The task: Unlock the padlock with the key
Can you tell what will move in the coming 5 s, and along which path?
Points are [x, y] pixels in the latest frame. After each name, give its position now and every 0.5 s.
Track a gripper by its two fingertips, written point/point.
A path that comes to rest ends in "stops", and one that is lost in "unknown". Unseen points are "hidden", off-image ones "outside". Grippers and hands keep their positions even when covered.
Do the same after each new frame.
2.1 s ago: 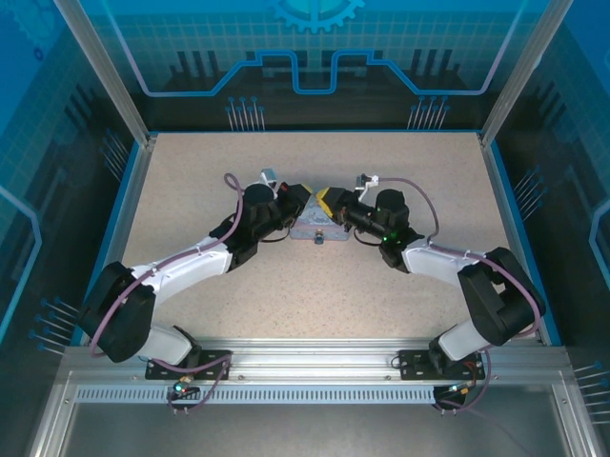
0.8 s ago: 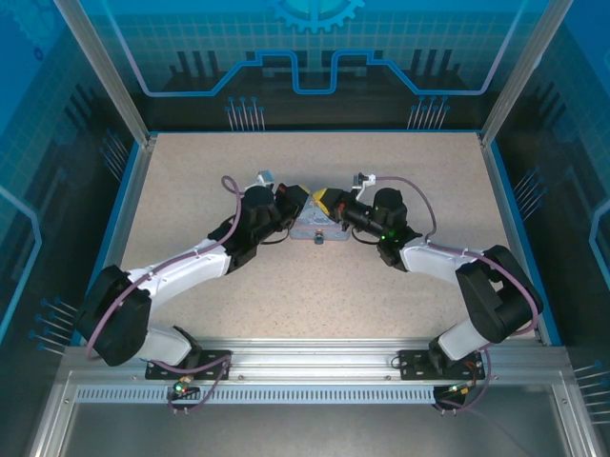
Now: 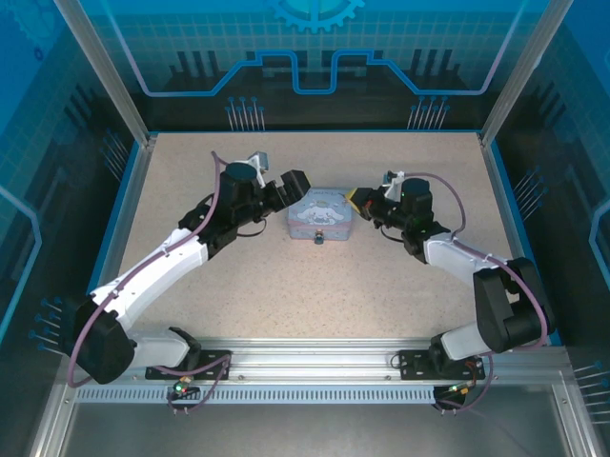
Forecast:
blue and pink tin box: [320, 213] [320, 213] [320, 213] [322, 212] [324, 210] [326, 208] [330, 206] [333, 204] stops
small blue padlock: [319, 238] [319, 238] [319, 238] [321, 237] [323, 236] [325, 234] [327, 232] [330, 229] hidden hidden hidden
robot's left gripper: [282, 195]/[306, 181] [285, 234]/[311, 231] [307, 250]/[331, 255] [306, 244]/[330, 251] [313, 236]/[337, 245] [324, 234]/[345, 241] [327, 231]/[346, 234] [333, 231]/[349, 233] [334, 232]/[347, 232] stops

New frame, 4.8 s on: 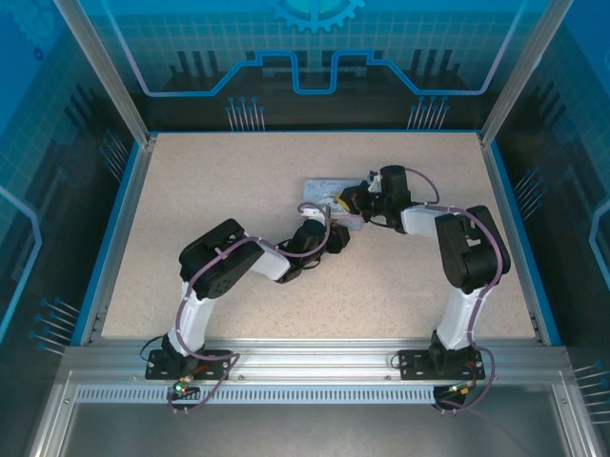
small metal key: [334, 197] [334, 197] [334, 196] [344, 178] [354, 207] [354, 223] [345, 224] [345, 223] [346, 222] [343, 219] [342, 218]
robot's left gripper: [336, 231]/[346, 231] [340, 232]/[342, 232] [340, 235]/[342, 234] [338, 228]/[339, 227] [334, 219]/[335, 218] [334, 215]/[335, 213] stops
robot's right gripper: [337, 198]/[337, 198] [337, 198]/[337, 198] [338, 196]/[338, 196] [348, 180]/[348, 180] [361, 213]/[361, 213] [361, 226]/[361, 226] [351, 224]/[351, 224] [351, 224]/[351, 224] [352, 224]/[352, 225] [349, 220]/[349, 220] [347, 219]/[347, 219]

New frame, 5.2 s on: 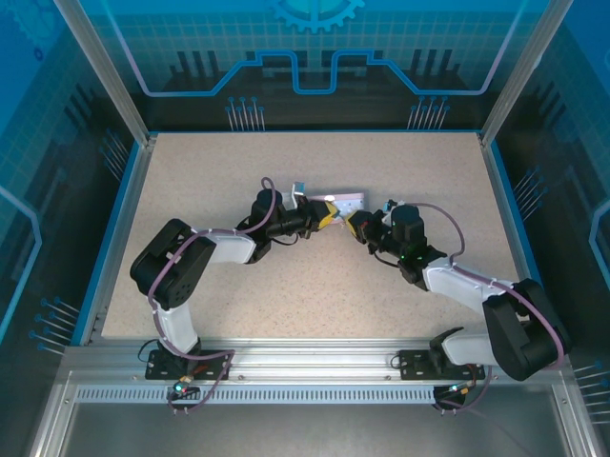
blue and pink tin box: [335, 206] [335, 205] [334, 201] [329, 198] [325, 196] [322, 195] [319, 196] [317, 197] [316, 197] [315, 197] [323, 205]
small blue padlock: [335, 210] [335, 209] [334, 205] [331, 202] [328, 200] [325, 200] [323, 202] [322, 206] [320, 212] [319, 215] [325, 221]
small metal key: [341, 217] [341, 215] [339, 211] [336, 207] [332, 204] [330, 203] [328, 205] [326, 210] [324, 217] [323, 220] [329, 228]
robot's left gripper: [334, 213]/[335, 211] [334, 212]/[335, 211] [333, 208]/[334, 206] [331, 206]/[331, 204] [328, 203]/[328, 202] [326, 203]/[327, 201] [325, 205]/[325, 203] [323, 210]/[324, 209] [321, 218]/[322, 217] stops
robot's right gripper: [347, 218]/[347, 218] [346, 216]/[346, 216] [345, 212]/[345, 212] [341, 207]/[341, 207] [335, 203]/[335, 203] [333, 202]/[333, 202] [332, 204]/[332, 204] [329, 210]/[329, 210] [326, 218]/[326, 219] [325, 221]/[325, 222] [329, 219]/[332, 237]

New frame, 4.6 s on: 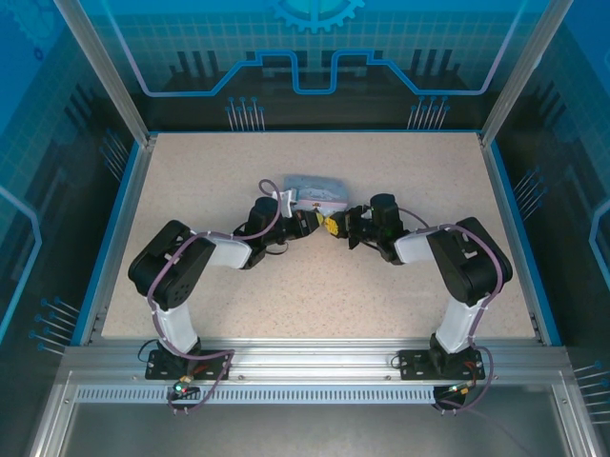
blue and pink tin box: [315, 197] [325, 207] [334, 216] [336, 221] [332, 220] [325, 214] [317, 208] stops
small blue padlock: [319, 215] [327, 222] [334, 229] [337, 240] [336, 246] [331, 242] [327, 237] stops
small metal key: [323, 221] [331, 230] [339, 239] [342, 250] [340, 258] [336, 255] [332, 251] stops
robot's left gripper: [321, 221]/[322, 220] [327, 222]/[328, 221] [336, 236]/[337, 236] [332, 242]/[337, 240] [319, 255]/[331, 248] [312, 242]/[328, 234] [301, 227]/[318, 217] [295, 227]/[314, 216] stops
robot's right gripper: [325, 220]/[325, 222] [332, 221]/[337, 239] [342, 221]/[351, 233] [343, 231]/[352, 239] [337, 226]/[346, 234] [328, 210]/[338, 218] [338, 233]/[350, 237] [340, 242]/[351, 243] [332, 245]/[343, 245] [329, 242]/[339, 241] [322, 239]/[333, 238]

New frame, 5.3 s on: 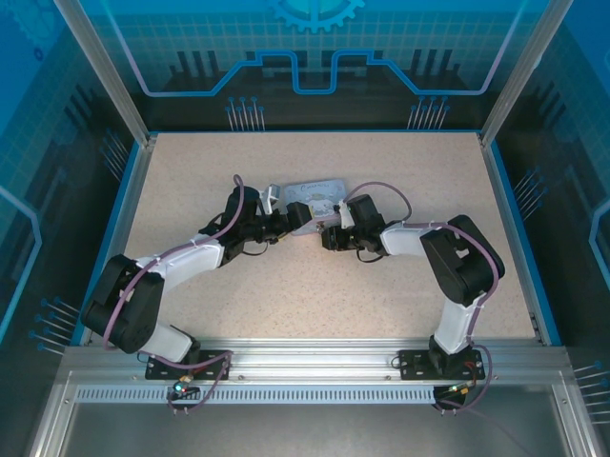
robot's left gripper: [294, 228]/[312, 216] [294, 227]/[312, 215] [294, 227]/[312, 214] [294, 227]/[312, 214] [291, 222]/[311, 210] [270, 216]/[298, 209] [269, 210]/[299, 206] [267, 217]/[297, 213] stops

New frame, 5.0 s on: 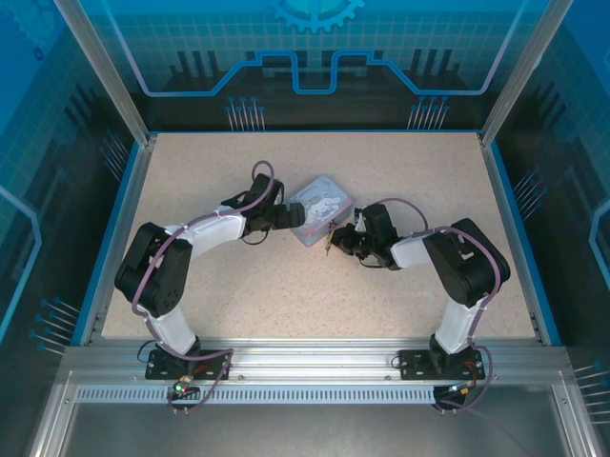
small blue padlock: [331, 235] [333, 228] [342, 220] [346, 218] [366, 222] [393, 227] [411, 236] [421, 247] stops
small metal key: [327, 249] [329, 242] [338, 233] [342, 231] [361, 233] [387, 237] [402, 245] [411, 254] stops
robot's left gripper: [268, 221]/[298, 217] [269, 221]/[298, 217] [269, 221]/[299, 218] [269, 222]/[299, 218] [268, 222]/[298, 219] [264, 207]/[295, 203] [258, 202]/[290, 198] [255, 203]/[287, 199] [239, 202]/[273, 197] [198, 210]/[234, 204] [182, 218]/[217, 214]
robot's right gripper: [331, 239]/[331, 239] [332, 231]/[333, 231] [335, 226]/[336, 227] [344, 219]/[345, 220] [357, 227]/[357, 228] [387, 232]/[388, 232] [405, 239]/[405, 239] [417, 241]/[424, 254] [429, 218]/[445, 243] [431, 206]/[464, 221] [430, 214]/[464, 224]

